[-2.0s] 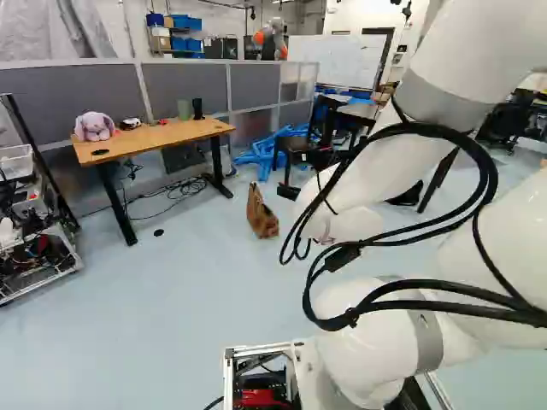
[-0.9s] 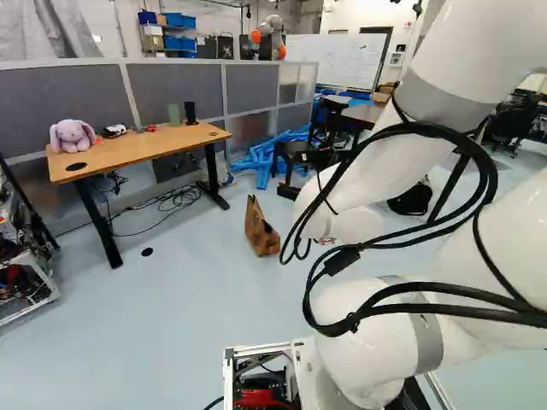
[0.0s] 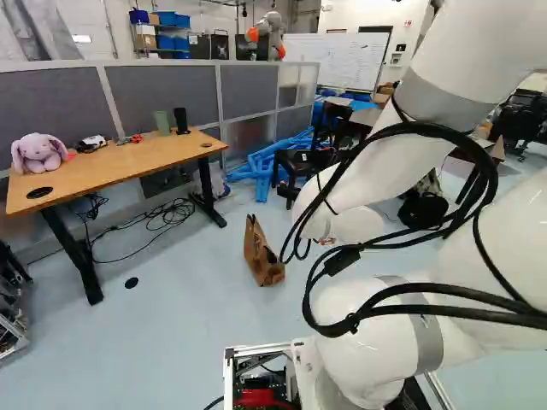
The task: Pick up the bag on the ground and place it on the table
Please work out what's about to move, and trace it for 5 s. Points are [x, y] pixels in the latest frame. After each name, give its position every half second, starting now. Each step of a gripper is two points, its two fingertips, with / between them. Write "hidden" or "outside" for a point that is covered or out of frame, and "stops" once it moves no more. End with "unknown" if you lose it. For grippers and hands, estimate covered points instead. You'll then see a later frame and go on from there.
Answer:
robot's right gripper: [282, 188]/[319, 188] [282, 188]/[319, 188] [278, 185]/[314, 184] [270, 183]/[303, 181] [262, 187]/[294, 184] [255, 188]/[285, 185] [250, 191]/[278, 188] [247, 197]/[274, 194] [249, 207]/[275, 204] [250, 218]/[276, 215] [251, 227]/[276, 225]

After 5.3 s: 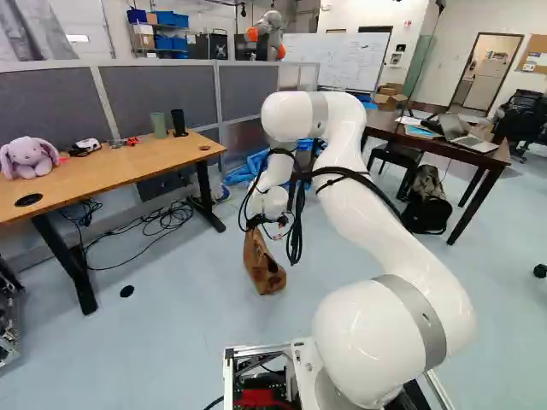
robot's right gripper: [251, 232]/[277, 230] [252, 240]/[277, 238] [252, 250]/[277, 243] [252, 255]/[276, 247] [249, 254]/[272, 247] [246, 253]/[268, 246] [246, 257]/[268, 250] [253, 258]/[261, 256] [256, 254]/[257, 254] [256, 249]/[257, 249] [257, 245]/[257, 245]

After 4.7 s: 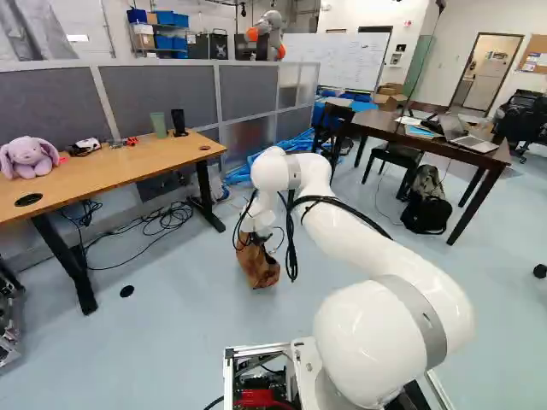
brown paper bag: [256, 258] [256, 254] [256, 249] [256, 244] [256, 239] [256, 235] [257, 230] [257, 227] [257, 224] [257, 220] [258, 216]
robot's right gripper: [257, 248]/[257, 247] [257, 243]/[257, 243] [257, 238]/[258, 238] [257, 233]/[258, 233] [257, 228]/[258, 228] [257, 223]/[258, 223] [258, 220]/[258, 220] [258, 217]/[259, 217] [258, 213]/[259, 213] [258, 209]/[259, 209] [259, 205]/[259, 205]

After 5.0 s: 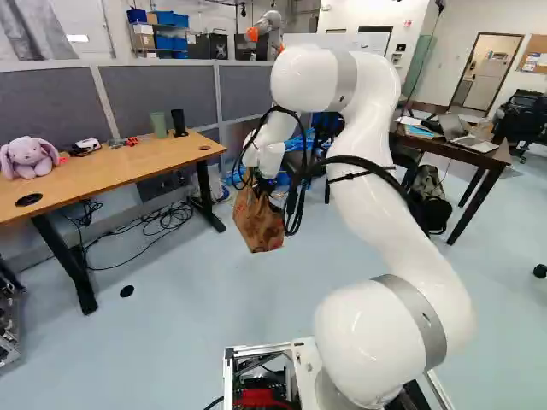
brown paper bag: [258, 216] [259, 213] [259, 209] [259, 202] [260, 195] [260, 191] [262, 190] [263, 184] [264, 178] [264, 172] [265, 165]
robot's right gripper: [259, 205]/[259, 205] [259, 202]/[260, 202] [259, 198]/[260, 198] [260, 191]/[261, 191] [260, 184]/[261, 183] [262, 180]/[263, 180] [264, 179]/[264, 179] [264, 176]/[265, 176] [265, 168]/[266, 168] [265, 159]/[266, 159] [266, 151]/[267, 151]

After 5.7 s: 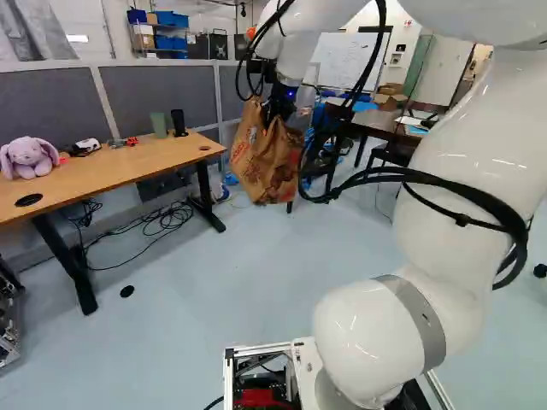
brown paper bag: [266, 155] [267, 149] [268, 143] [268, 143] [268, 143] [268, 143] [268, 143] [268, 143] [267, 145] [265, 149] [263, 155]

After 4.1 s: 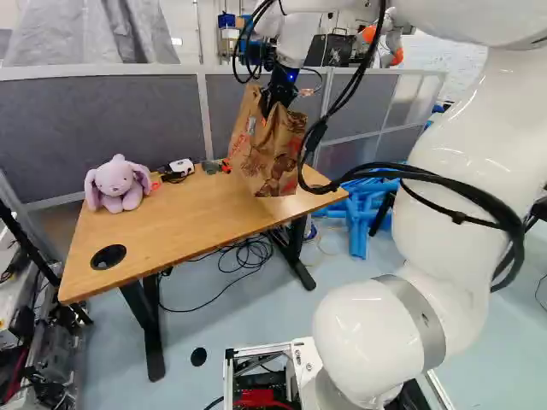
brown paper bag: [267, 145] [265, 150] [263, 155] [262, 159] [262, 160] [261, 161] [261, 162] [260, 159] [260, 157] [259, 154] [258, 147]
robot's right gripper: [266, 135]/[267, 135] [265, 141]/[266, 141] [263, 146]/[264, 146] [263, 152]/[263, 152] [255, 151]/[271, 151] [249, 141]/[279, 141] [249, 132]/[280, 132] [249, 123]/[280, 123] [250, 118]/[281, 118] stops

